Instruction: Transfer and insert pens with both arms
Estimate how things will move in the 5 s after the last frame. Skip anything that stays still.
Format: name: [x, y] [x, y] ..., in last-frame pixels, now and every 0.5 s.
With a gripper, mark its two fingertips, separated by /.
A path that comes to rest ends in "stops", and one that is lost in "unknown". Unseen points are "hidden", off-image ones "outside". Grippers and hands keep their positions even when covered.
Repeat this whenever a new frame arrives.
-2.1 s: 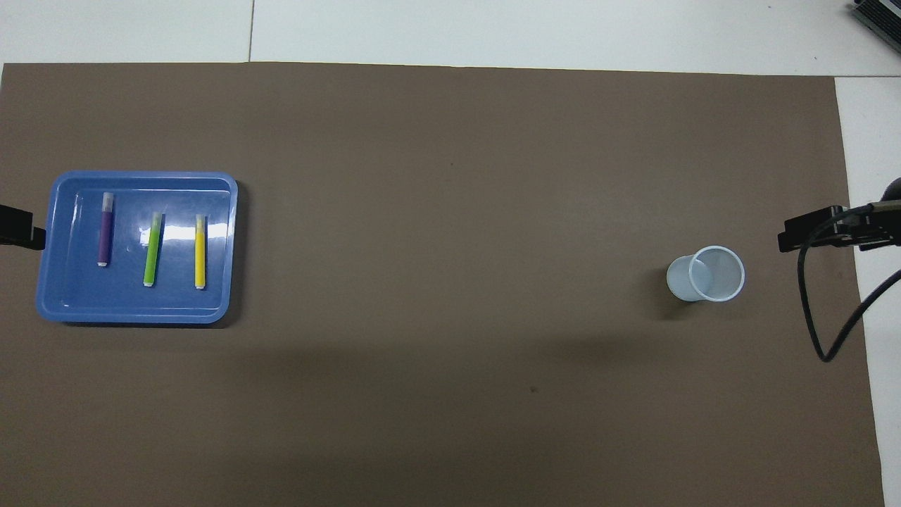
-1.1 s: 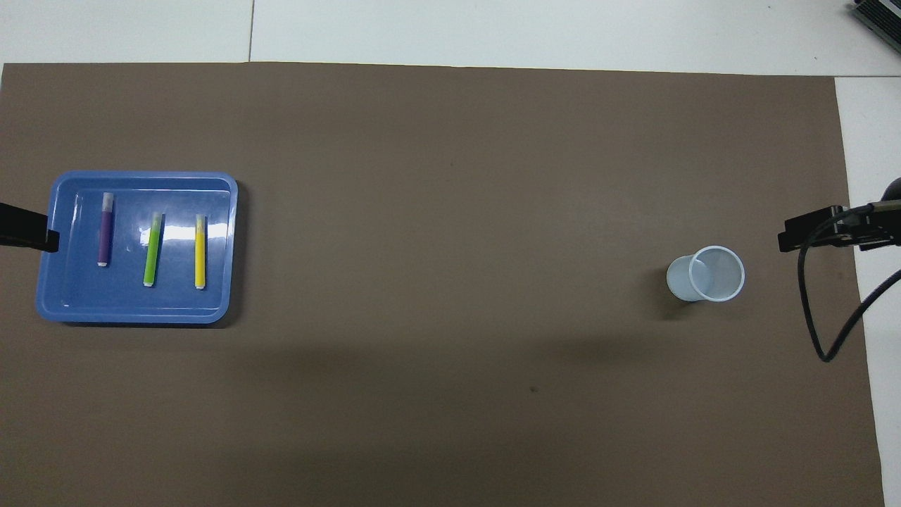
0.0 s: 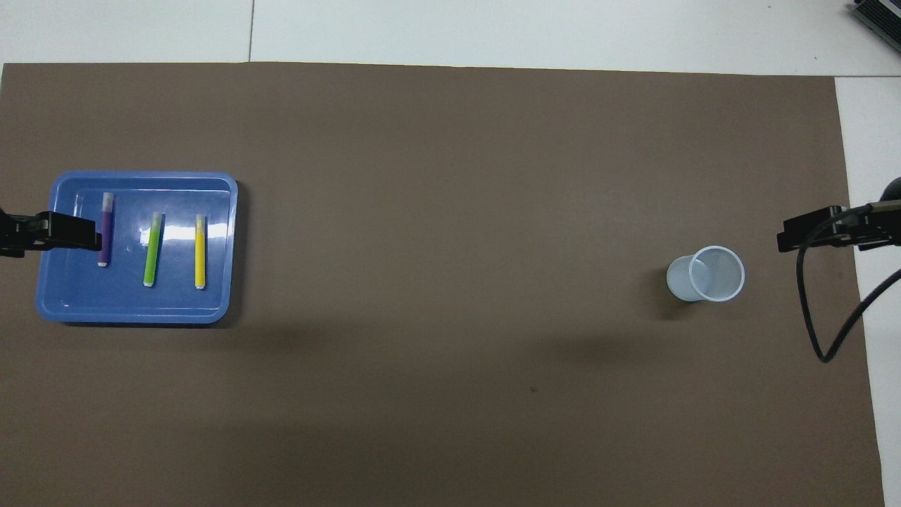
yellow pen: [200, 252] [200, 252] [200, 252] [200, 252] [200, 252] [200, 252] [188, 235] [252, 222] [348, 224] [399, 231] [416, 235]
robot's left gripper: [94, 241]/[20, 248] [144, 230]/[84, 237] [179, 230]/[126, 239] [217, 232]/[169, 240] [211, 235]/[182, 241] [202, 238]/[193, 240] [187, 219]/[178, 223] [232, 205]/[226, 215] [341, 220]/[339, 231] [395, 228]/[394, 239] [399, 226]/[398, 237]
robot's right gripper: [858, 242]/[784, 243] [854, 241]/[780, 243] [848, 237]/[777, 248] [797, 239]/[731, 250] [721, 251]/[661, 253] [679, 260]/[621, 260] [639, 259]/[586, 254] [551, 259]/[503, 245] [472, 255]/[429, 232] [455, 257]/[413, 232] [450, 250]/[412, 227]

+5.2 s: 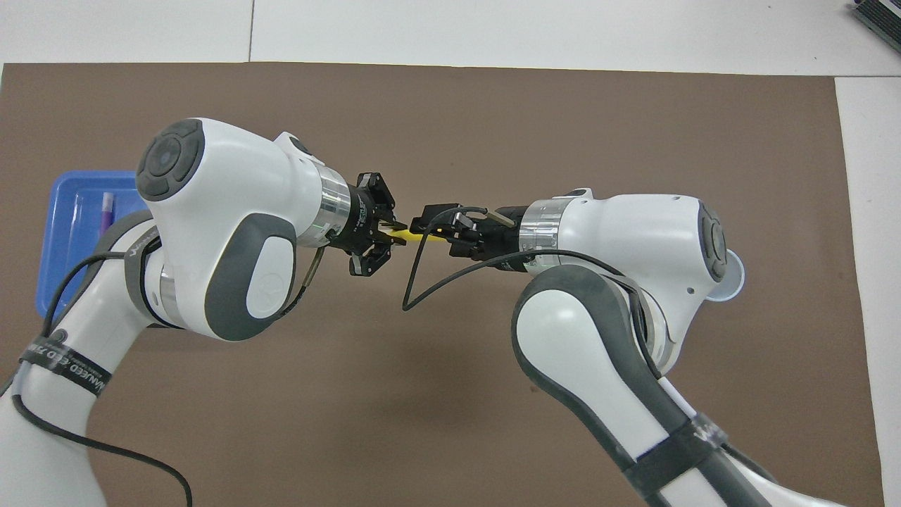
yellow pen: [421, 237] [421, 235] [423, 235] [457, 237] [564, 248] [668, 259] [717, 259] [734, 267] [733, 275] [721, 273] [714, 266]
robot's left gripper: [400, 227]/[399, 238] [403, 228]/[402, 239] [403, 227]/[402, 241] [377, 191]/[374, 250] [271, 153]/[281, 212] [194, 133]/[205, 193] [121, 140]/[104, 197] [96, 180]/[46, 211] [123, 215]/[68, 224] [150, 225]/[99, 227] [175, 240]/[126, 241]
robot's right gripper: [450, 248]/[413, 226] [433, 241]/[422, 234] [432, 241]/[422, 235] [464, 239]/[453, 236] [566, 245]/[553, 245] [678, 251]/[664, 254] [725, 248]/[711, 253] [744, 257]/[731, 262] [742, 268]/[729, 273] [728, 268]/[716, 272] [714, 265]/[702, 269]

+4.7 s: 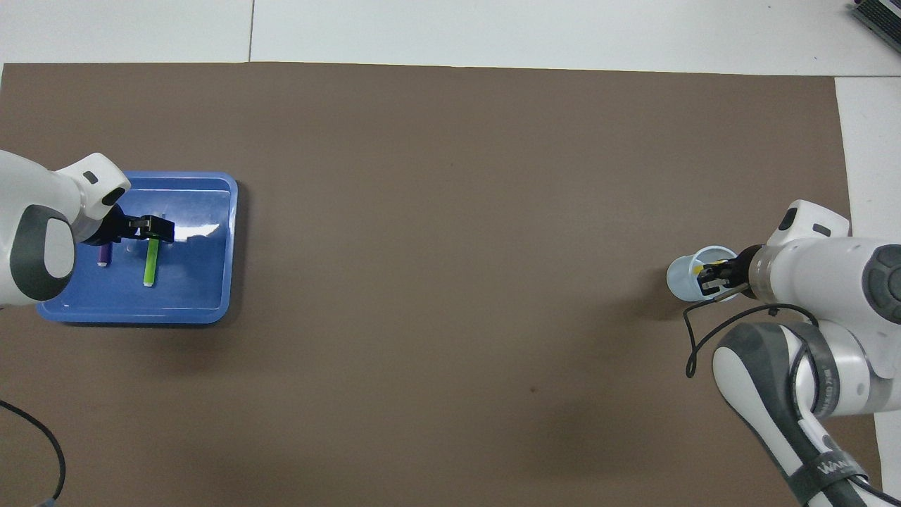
green pen: [152, 249] [152, 249] [151, 248] [166, 242] [231, 252] [312, 264] [387, 273] [437, 276] [460, 282] stops
robot's left gripper: [168, 235]/[119, 236] [171, 241]/[133, 242] [153, 244]/[144, 244] [163, 228]/[154, 231] [232, 242]/[224, 249] [313, 260]/[308, 270] [387, 260]/[385, 271] [436, 268]/[434, 279] [450, 276]/[448, 288] stops
robot's right gripper: [717, 265]/[705, 270] [723, 261]/[697, 270] [751, 256]/[698, 275] [766, 267]/[709, 286] [706, 278]/[657, 290] [622, 277]/[578, 283] [554, 281]/[507, 284] [516, 283]/[467, 287] [505, 282]/[463, 284] [498, 282]/[465, 284] [482, 284]/[469, 285]

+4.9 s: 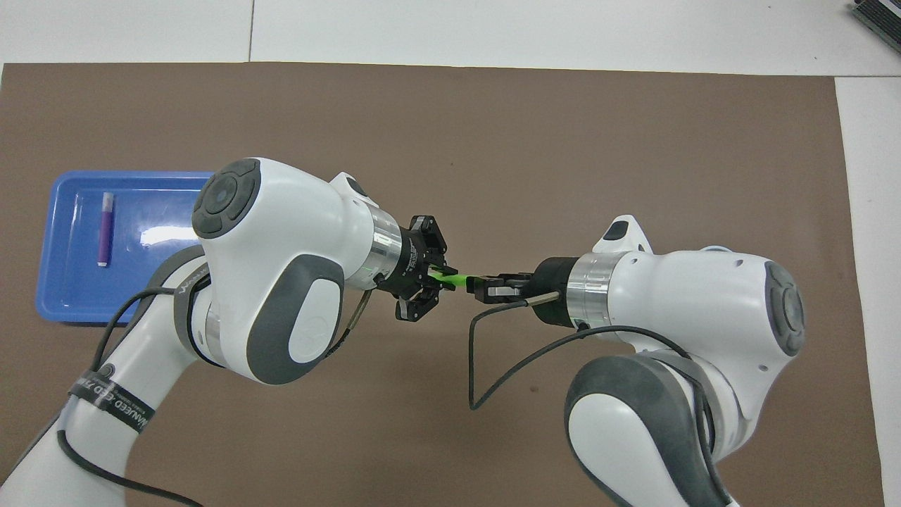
green pen: [466, 282] [467, 282] [491, 282] [555, 278] [659, 281] [732, 286] [757, 276] [740, 272] [721, 263] [712, 263] [710, 262]
robot's left gripper: [450, 272]/[449, 283] [451, 271]/[449, 283] [413, 223]/[410, 273] [249, 133]/[268, 193] [143, 114]/[171, 174] [120, 121]/[124, 185] [101, 170]/[51, 205] [93, 207]/[34, 211] [104, 215]/[53, 218] [118, 224]/[70, 227] [124, 229]/[94, 231]
robot's right gripper: [483, 284]/[469, 285] [481, 284]/[469, 284] [492, 281]/[482, 282] [554, 274]/[544, 277] [665, 274]/[653, 278] [737, 276]/[725, 280] [771, 268]/[758, 272] [755, 267]/[743, 271] [731, 257]/[720, 261] [720, 259]/[708, 263] [746, 256]/[692, 271]

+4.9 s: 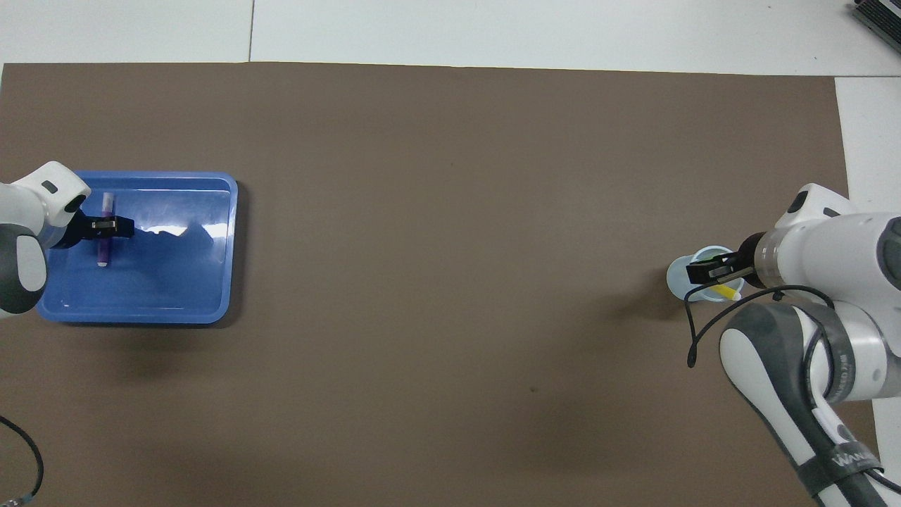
purple pen: [106, 230] [113, 230] [152, 230] [211, 234] [337, 247] [443, 254] [461, 269] [471, 283] [471, 298] stops
robot's left gripper: [126, 230]/[84, 233] [116, 229]/[107, 231] [120, 212]/[113, 218] [220, 231]/[214, 241] [370, 245]/[368, 256] [445, 246]/[445, 258] [458, 260]/[458, 272] [469, 275]/[468, 287] [472, 288]/[470, 300] stops
robot's right gripper: [738, 254]/[693, 267] [757, 262]/[700, 279] [720, 271]/[666, 283] [634, 267]/[587, 274] [556, 275]/[507, 278] [515, 281]/[464, 283] [502, 282]/[468, 283] [499, 281]/[471, 282] [498, 270]/[476, 270] [507, 274]/[470, 274] [499, 276]/[466, 277]

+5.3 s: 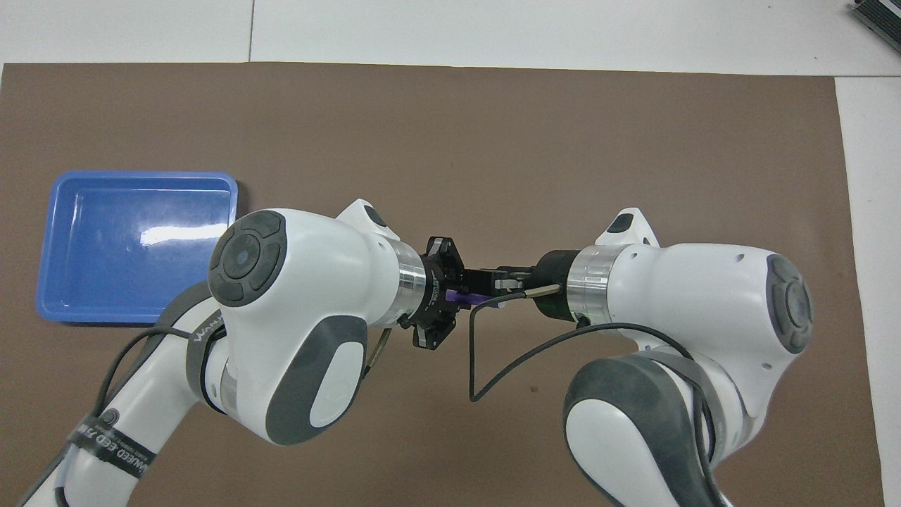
purple pen: [463, 299] [455, 295] [446, 291] [442, 290] [441, 290] [441, 290] [440, 290] [440, 290] [453, 293] [519, 292] [594, 289]
robot's left gripper: [466, 289]/[464, 301] [461, 288]/[460, 300] [438, 282]/[436, 294] [437, 280]/[435, 292] [437, 280]/[435, 292] [437, 280]/[435, 292] [436, 280]/[434, 292] [436, 280]/[434, 292] [437, 262]/[429, 309] [312, 192]/[311, 258] [164, 181]/[150, 245]
robot's right gripper: [500, 277]/[465, 278] [502, 280]/[465, 284] [503, 286]/[464, 294] [499, 287]/[461, 292] [492, 288]/[457, 292] [480, 292]/[455, 294] [462, 299]/[450, 300] [462, 299]/[450, 300] [471, 301]/[460, 302] [517, 297]/[506, 299] [626, 293]/[614, 297]

